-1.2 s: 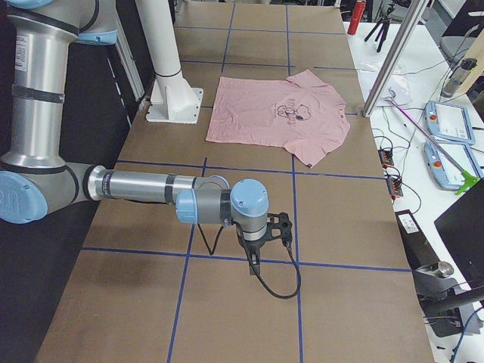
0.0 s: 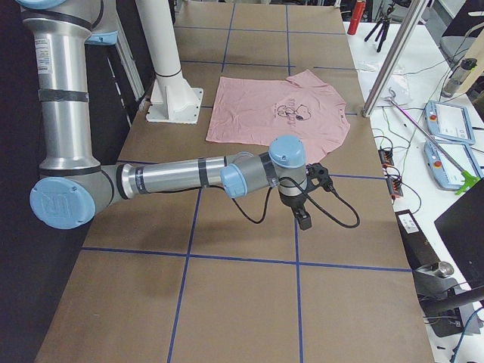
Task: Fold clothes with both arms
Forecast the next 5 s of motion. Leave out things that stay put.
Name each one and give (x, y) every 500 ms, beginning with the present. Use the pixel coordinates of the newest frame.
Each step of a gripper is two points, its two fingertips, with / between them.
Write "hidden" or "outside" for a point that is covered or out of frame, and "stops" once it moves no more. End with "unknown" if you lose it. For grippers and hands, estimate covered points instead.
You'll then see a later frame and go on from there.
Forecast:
robot's left gripper: outside outside outside stops
robot's right gripper: (290, 204)/(302, 226) (303, 189)/(316, 211) (321, 153)/(326, 172) (326, 149)/(328, 161) (317, 152)/(318, 162) (314, 158)/(314, 166) (313, 161)/(313, 169) (312, 162)/(313, 169) (312, 163)/(313, 170) (312, 164)/(312, 165) (316, 148)/(316, 149)

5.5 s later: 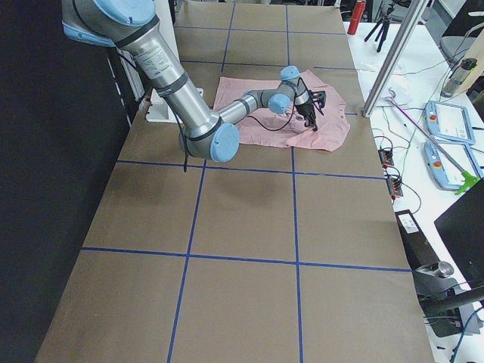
robot's left gripper: outside/(294, 1) outside/(294, 1) (301, 3)/(293, 8) (302, 26)/(298, 31) (305, 55)/(304, 60) (307, 65)/(306, 70) (309, 67)/(309, 71) (310, 68)/(310, 72) (308, 70)/(308, 73) stops
robot's right gripper: (315, 130)/(315, 131) (312, 125)/(311, 132) (315, 117)/(315, 130) (320, 131)/(325, 147) (314, 155)/(322, 172) (312, 158)/(320, 176) stops

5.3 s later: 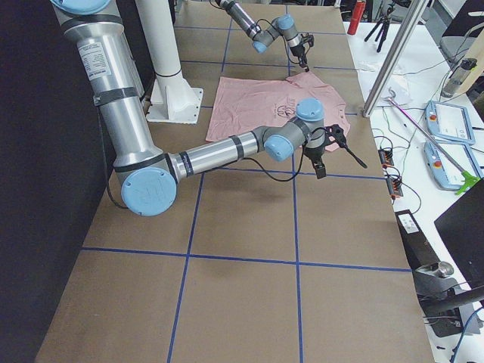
robot's left gripper: (308, 72)/(308, 73) (307, 71)/(307, 72) (305, 74)/(305, 74) (310, 86)/(310, 86) (312, 87)/(312, 88) (302, 76)/(302, 84) (280, 67)/(278, 74) (251, 68)/(249, 74) (229, 72)/(228, 78) (225, 75)/(225, 78) (225, 76)/(224, 79)
robot's right gripper: (312, 159)/(320, 177) (312, 159)/(320, 177) (312, 159)/(320, 177) (312, 159)/(320, 177) (312, 159)/(320, 177) (310, 153)/(316, 171) (276, 135)/(276, 153) (237, 127)/(233, 142) (218, 124)/(214, 135) stops

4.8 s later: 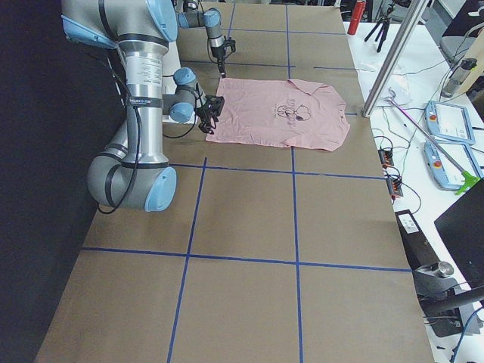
robot's right gripper: (217, 122)/(213, 134) (217, 123)/(213, 134) (217, 123)/(213, 134) (217, 123)/(213, 134) (216, 123)/(212, 134) (212, 128)/(208, 136) (209, 135)/(206, 141) (209, 137)/(206, 143) (210, 137)/(207, 143) (210, 140)/(210, 140) (211, 134)/(211, 134)

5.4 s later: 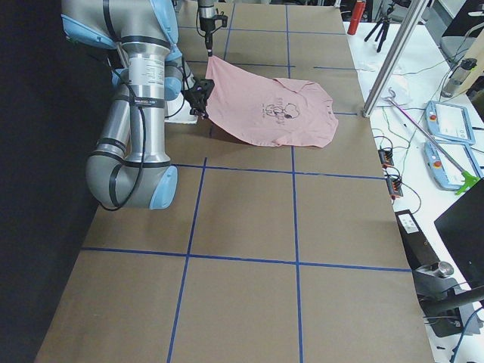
robot's left gripper: (211, 57)/(211, 57) (205, 33)/(205, 33) (218, 34)/(218, 34) (247, 38)/(247, 38) (272, 42)/(272, 42) (291, 55)/(291, 55) (298, 67)/(298, 67) (294, 72)/(294, 73) (292, 74)/(292, 74) (292, 74)/(292, 74) (291, 64)/(289, 72)
robot's right gripper: (207, 117)/(206, 117) (198, 96)/(198, 96) (214, 91)/(214, 91) (248, 93)/(248, 93) (275, 99)/(275, 99) (296, 109)/(296, 109) (304, 120)/(304, 121) (306, 129)/(306, 129) (311, 133)/(311, 134) (312, 135)/(312, 135) (309, 124)/(309, 133)

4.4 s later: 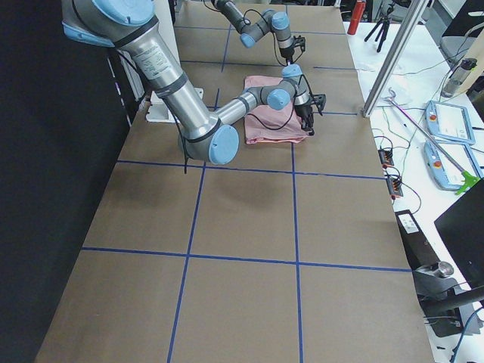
pink printed T-shirt: (277, 109) (277, 109) (277, 109) (277, 109) (277, 109) (277, 109) (278, 106) (282, 101) (287, 96) (292, 92) (298, 88)
robot's left gripper: (292, 74)/(292, 74) (292, 67)/(291, 74) (274, 61)/(272, 69) (255, 75)/(254, 79) (253, 77)/(252, 81) (249, 80)/(249, 82) (249, 81)/(249, 81) (270, 68)/(270, 68) (305, 61)/(305, 61) (320, 56)/(320, 58) (321, 50)/(317, 59)
robot's right gripper: (312, 135)/(312, 135) (311, 126)/(310, 134) (299, 118)/(300, 133) (298, 118)/(298, 132) (298, 118)/(298, 133) (297, 119)/(298, 133) (298, 119)/(298, 133) (298, 120)/(298, 134) (298, 120)/(298, 134) (298, 118)/(297, 133) (307, 103)/(304, 112)

